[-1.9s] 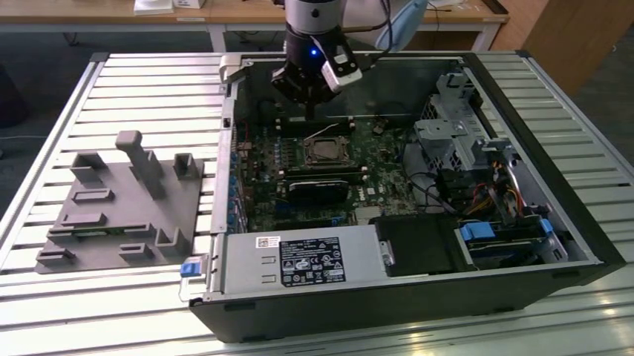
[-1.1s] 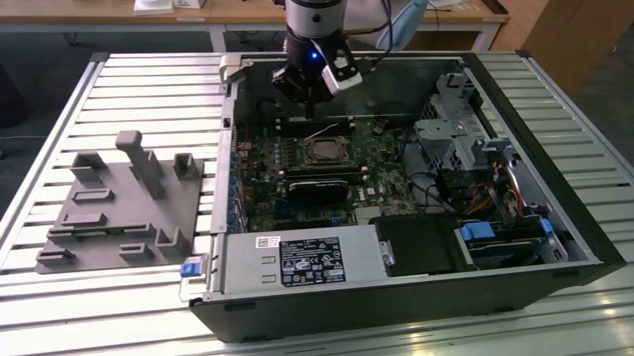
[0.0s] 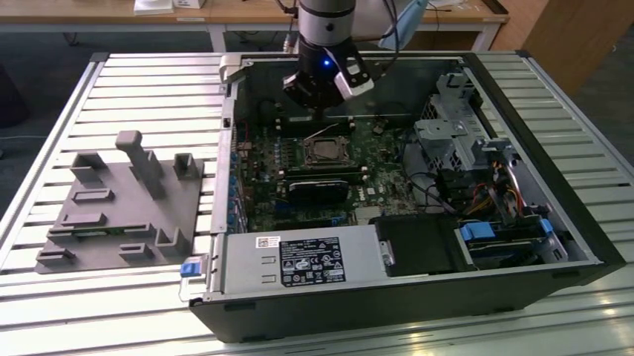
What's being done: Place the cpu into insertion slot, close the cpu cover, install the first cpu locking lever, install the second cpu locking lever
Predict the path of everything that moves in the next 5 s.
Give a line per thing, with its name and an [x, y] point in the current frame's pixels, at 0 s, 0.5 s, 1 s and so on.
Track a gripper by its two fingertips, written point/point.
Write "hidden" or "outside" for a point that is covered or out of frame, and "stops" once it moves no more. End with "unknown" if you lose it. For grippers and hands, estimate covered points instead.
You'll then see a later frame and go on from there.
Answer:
gripper: [317, 125]/[317, 125] [319, 127]/[319, 127] [321, 127]/[321, 127] [323, 127]/[323, 127] [325, 128]/[325, 128] [326, 129]/[326, 129] [327, 130]/[327, 131] [328, 132]/[328, 132] stops

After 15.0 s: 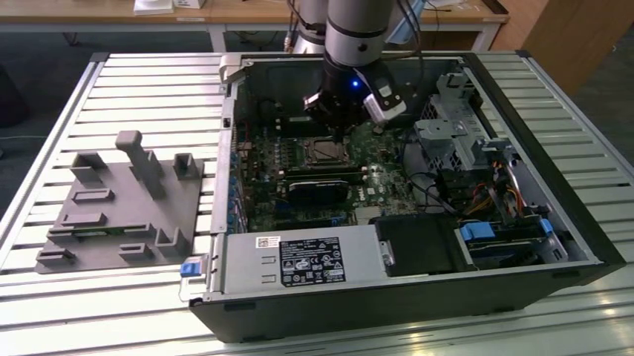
gripper: [337, 145]/[336, 145] [337, 149]/[337, 149] [337, 151]/[337, 151] [337, 154]/[336, 154] [337, 158]/[337, 158] [333, 160]/[333, 160] [326, 161]/[325, 161] [321, 162]/[321, 162] [321, 164]/[321, 164] [318, 165]/[318, 165] [317, 167]/[316, 167]

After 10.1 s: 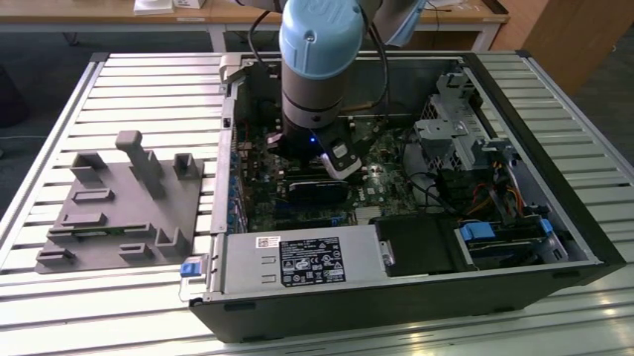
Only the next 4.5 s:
gripper: [304, 169]/[304, 169] [304, 168]/[304, 168] [304, 163]/[304, 163] [304, 157]/[304, 157] [305, 154]/[304, 154] [313, 153]/[312, 153] [322, 152]/[322, 152] [323, 150]/[323, 150] [324, 154]/[324, 154] [324, 157]/[324, 157]

